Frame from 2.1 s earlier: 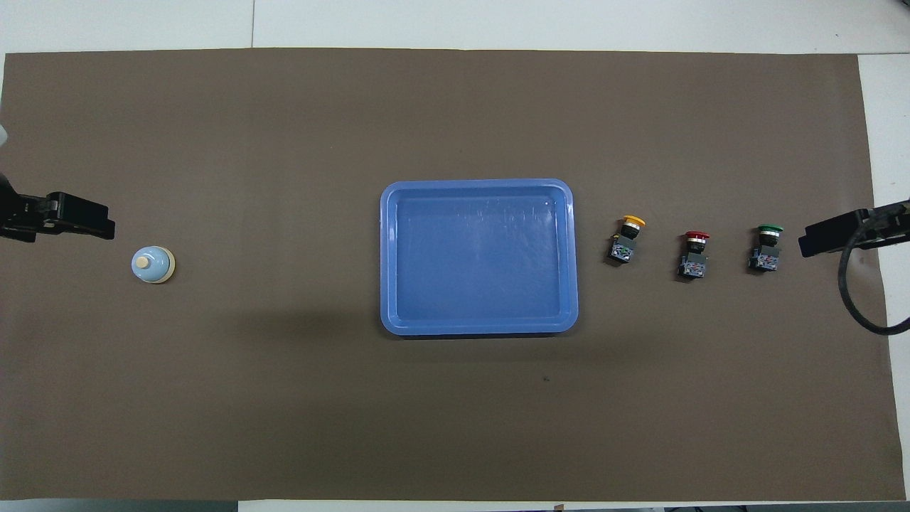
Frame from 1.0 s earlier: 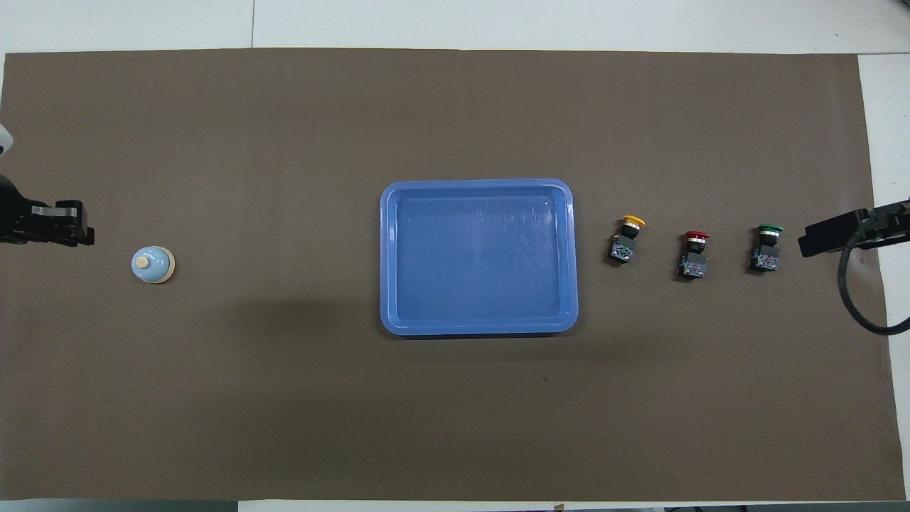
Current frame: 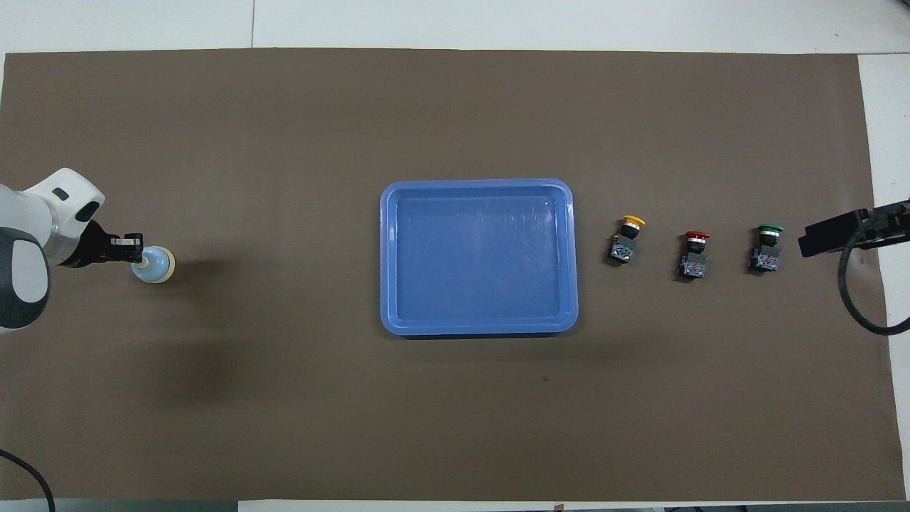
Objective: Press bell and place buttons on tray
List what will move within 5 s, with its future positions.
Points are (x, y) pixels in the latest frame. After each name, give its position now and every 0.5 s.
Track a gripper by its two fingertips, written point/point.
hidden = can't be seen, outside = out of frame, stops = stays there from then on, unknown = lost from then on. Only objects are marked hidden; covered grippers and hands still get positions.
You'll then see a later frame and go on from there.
yellow push button: (626, 240) (626, 240) (626, 240) (626, 240) (626, 240) (626, 240) (626, 240) (626, 240) (626, 229) (615, 213) (546, 217)
robot's left gripper: (135, 254)/(135, 255) (124, 240)/(112, 241) (116, 254)/(46, 258) (109, 273)/(36, 277) (110, 259)/(37, 263) (119, 251)/(46, 254) (120, 247)/(47, 249) stops
robot's right gripper: (888, 235)/(807, 246) (888, 235)/(807, 246) (888, 235)/(807, 246) (888, 235)/(807, 246) (890, 238)/(809, 248) (728, 256)/(661, 258) (665, 242)/(612, 238) (647, 239)/(599, 235) (630, 238)/(610, 236) (632, 217)/(610, 216) (554, 226)/(531, 226)

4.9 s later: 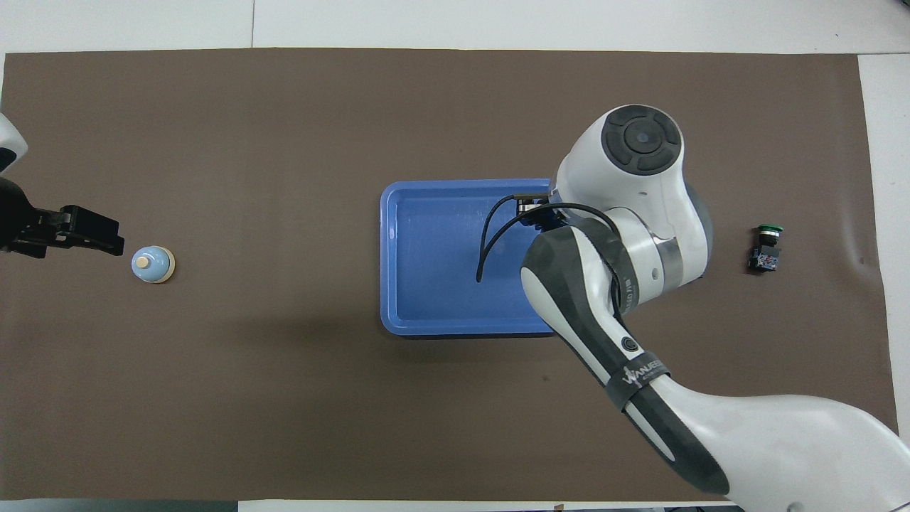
yellow push button: (549, 213) (531, 240) (528, 249) (528, 249) (528, 249) (528, 249) (528, 249) (528, 249) (528, 249) hidden hidden
red push button: hidden (694, 256) (694, 256) (694, 256) (694, 256) (694, 256) (691, 256) (666, 250) (567, 231) (464, 246) (466, 246)
robot's right gripper: (562, 224)/(539, 224) (541, 238)/(520, 238) (542, 247)/(514, 245) (591, 230)/(538, 220) (697, 220)/(643, 212) (716, 248)/(666, 240) (703, 258)/(670, 252) (687, 254)/(665, 251) (568, 229)/(544, 224) (469, 252)/(447, 247) (476, 247)/(455, 242)

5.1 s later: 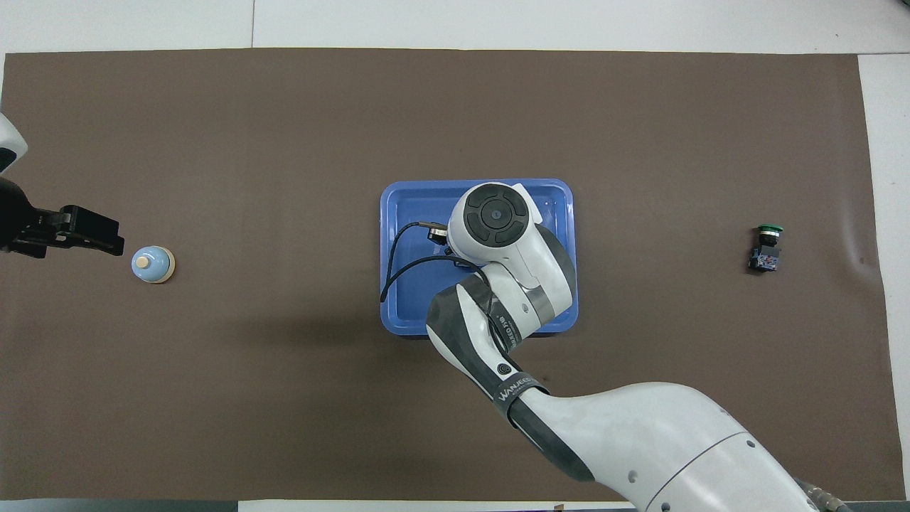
green push button: (766, 249) (766, 249) hidden (766, 249) (766, 249) (764, 248) (754, 246) (623, 242) (489, 240) hidden hidden
robot's right gripper: (477, 249)/(456, 244) (514, 242)/(467, 227) (673, 206)/(616, 195) (782, 222)/(726, 217) (791, 248)/(739, 242) (779, 252)/(740, 248) (765, 254)/(743, 252) (663, 226)/(639, 224) (487, 251)/(464, 247) (453, 245)/(431, 242) (425, 255)/(404, 253)

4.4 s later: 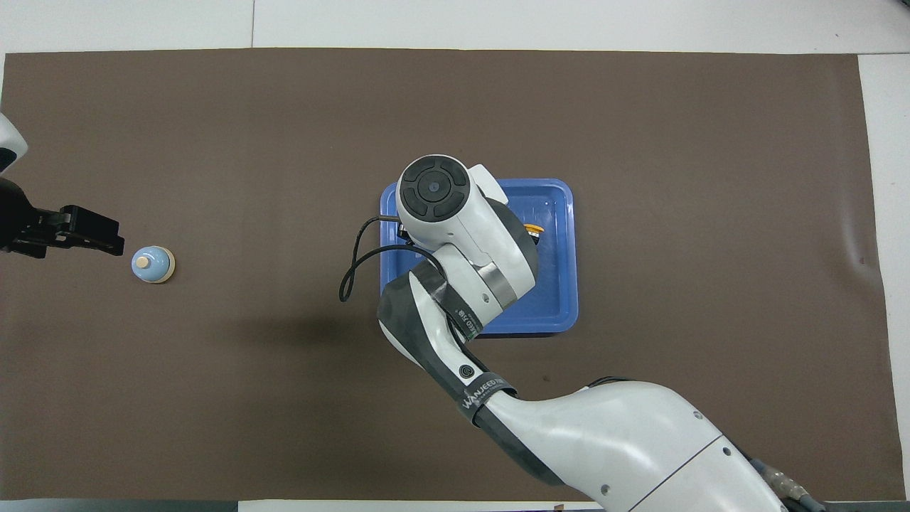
robot's left gripper: (113, 246)/(40, 249) (113, 246)/(40, 249) (113, 246)/(40, 249) (113, 246)/(40, 249) (113, 246)/(40, 249) (113, 246)/(40, 249) (88, 244)/(55, 246) (99, 258)/(98, 258) (114, 259)/(113, 259) (135, 261)/(135, 261) (134, 254)/(134, 254)
robot's right gripper: (457, 246)/(435, 242) (429, 252)/(408, 250) (440, 255)/(394, 248) (567, 197)/(508, 187) (733, 182)/(666, 187) (865, 223)/(782, 226) (887, 248)/(801, 251) stops

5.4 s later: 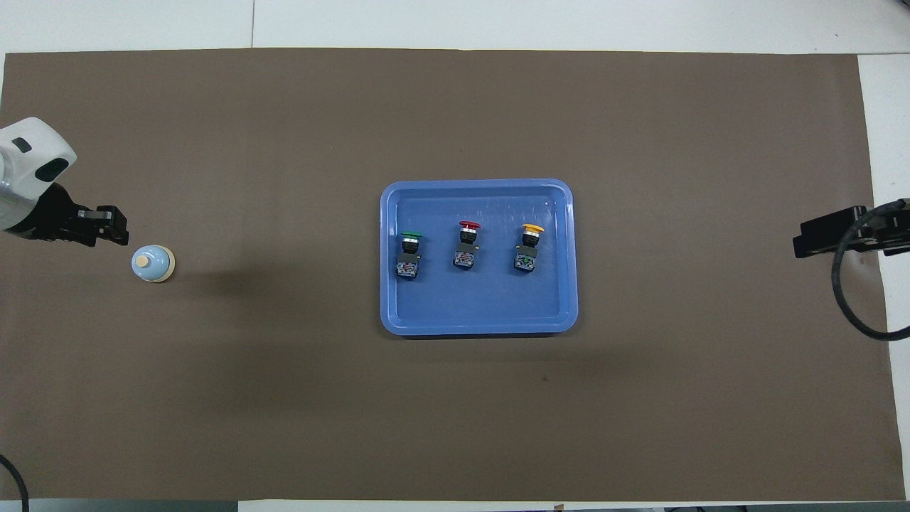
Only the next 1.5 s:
robot's left gripper: (121, 237)/(92, 239) (102, 263)/(29, 264) (111, 252)/(38, 250) (112, 242)/(40, 241)

